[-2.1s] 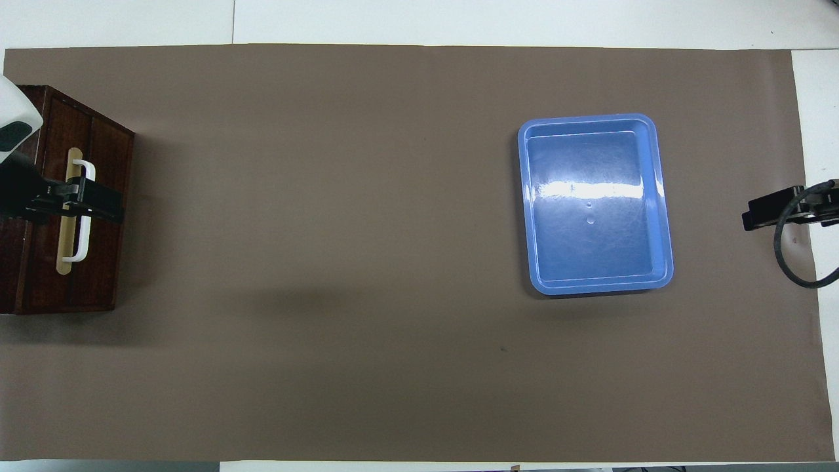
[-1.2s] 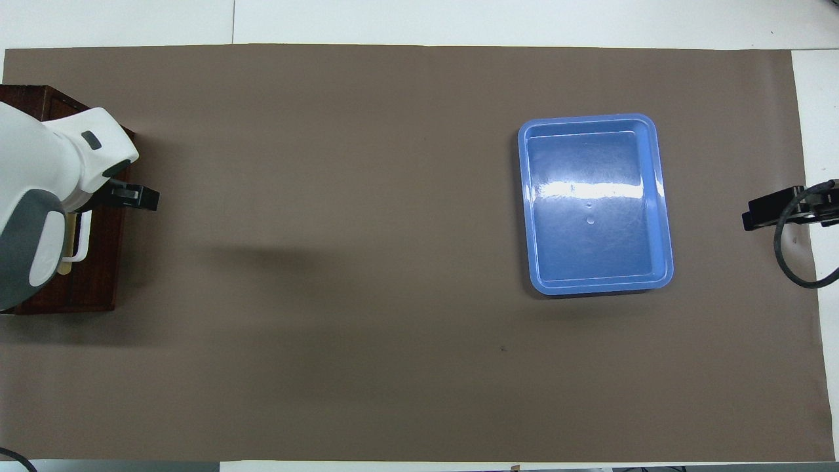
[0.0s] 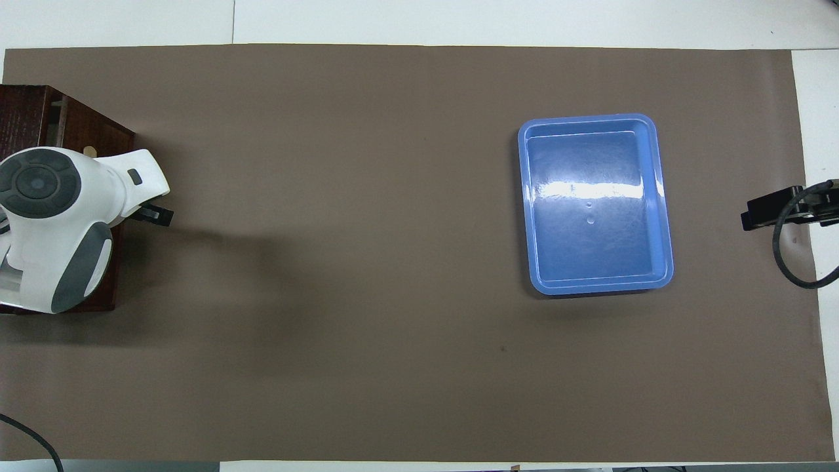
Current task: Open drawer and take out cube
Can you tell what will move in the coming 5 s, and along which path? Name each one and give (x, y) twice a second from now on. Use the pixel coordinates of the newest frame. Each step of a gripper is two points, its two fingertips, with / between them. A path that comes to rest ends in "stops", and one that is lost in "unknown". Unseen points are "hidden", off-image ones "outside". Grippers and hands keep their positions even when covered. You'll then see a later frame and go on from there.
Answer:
wooden drawer with white handle: (25, 203) (81, 206) (103, 207) stops
yellow cube: hidden hidden hidden (109, 244) (109, 244) (109, 244) (109, 244) (105, 241) (78, 213) (183, 195) (299, 215)
robot's left gripper: (156, 211)/(100, 194) (216, 212)/(161, 201) (236, 216)/(182, 207) (206, 185)/(140, 189) (95, 171)/(43, 214) (82, 198)/(64, 253) (93, 216)/(82, 270) (103, 228)/(97, 265) (71, 198)/(67, 232) (167, 174)/(168, 211) (301, 208)/(307, 242)
robot's right gripper: (821, 217)/(749, 221) (821, 217)/(749, 221) (822, 217)/(749, 221) (822, 217)/(749, 221) (829, 218)/(757, 221) (830, 218)/(758, 221) (829, 219)/(757, 222) (826, 223)/(754, 226) (788, 238)/(715, 230) (722, 270)/(661, 238) (625, 280)/(582, 232)

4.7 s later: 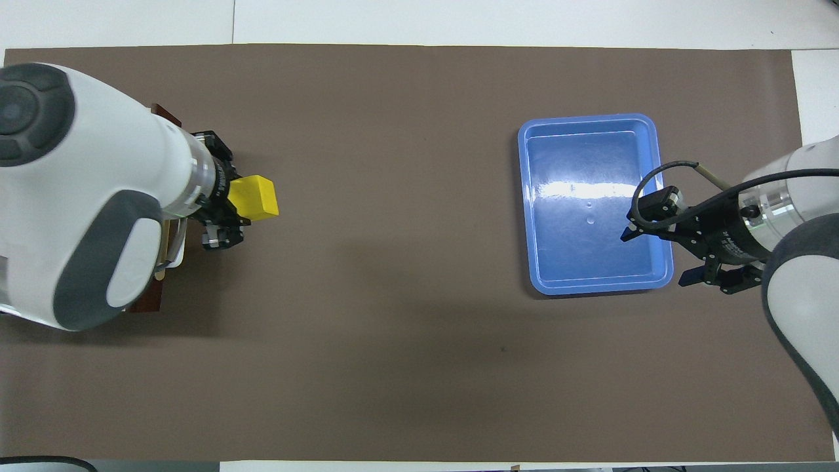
yellow cube: (253, 198) (328, 227) (354, 236) (356, 236) (357, 236) (357, 236) (357, 236) (357, 236) (357, 236) (357, 234) (361, 228)
robot's left gripper: (236, 183)/(240, 219) (325, 218)/(331, 251) (338, 223)/(344, 255) (339, 223)/(344, 255) (339, 224)/(344, 255) (340, 222)/(345, 254) (340, 223)/(345, 255) (340, 224)/(345, 255) (341, 222)/(346, 254) (344, 218)/(349, 259) (329, 201)/(335, 257)
robot's right gripper: (683, 276)/(629, 236) (575, 280)/(539, 229) (481, 277)/(460, 223) (430, 277)/(417, 224) (387, 269)/(377, 216) (365, 266)/(357, 212) (365, 265)/(357, 211) (361, 258)/(356, 219) (361, 253)/(356, 221) stops

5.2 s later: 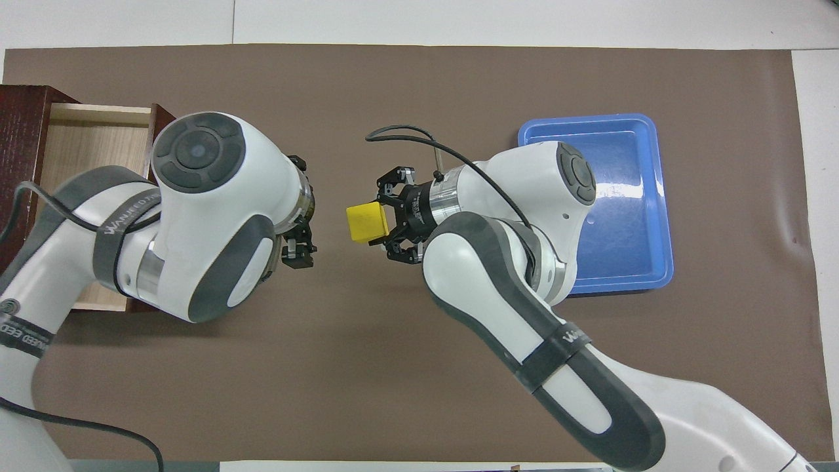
wooden drawer with white handle: (105, 207) (104, 207) (93, 207) (38, 204) (13, 203) stops
yellow cube: (367, 222) (467, 183) (554, 189) (579, 205) (591, 216) stops
robot's left gripper: (306, 191)/(311, 246) (216, 177)/(213, 230) (153, 171)/(146, 224) (87, 172)/(74, 225) (78, 176)/(59, 228) (118, 201)/(71, 247) (143, 228)/(77, 243) (156, 220)/(88, 228) (161, 218)/(94, 225) (151, 220)/(80, 225) (141, 219)/(70, 225)
robot's right gripper: (371, 241)/(367, 209) (470, 201)/(466, 169) (552, 207)/(545, 178) (580, 225)/(573, 198) (589, 232)/(584, 206) (591, 234)/(585, 208) (596, 246)/(583, 203) (598, 244)/(584, 199) (641, 233)/(620, 179) (698, 227)/(645, 193) (768, 212)/(699, 213)

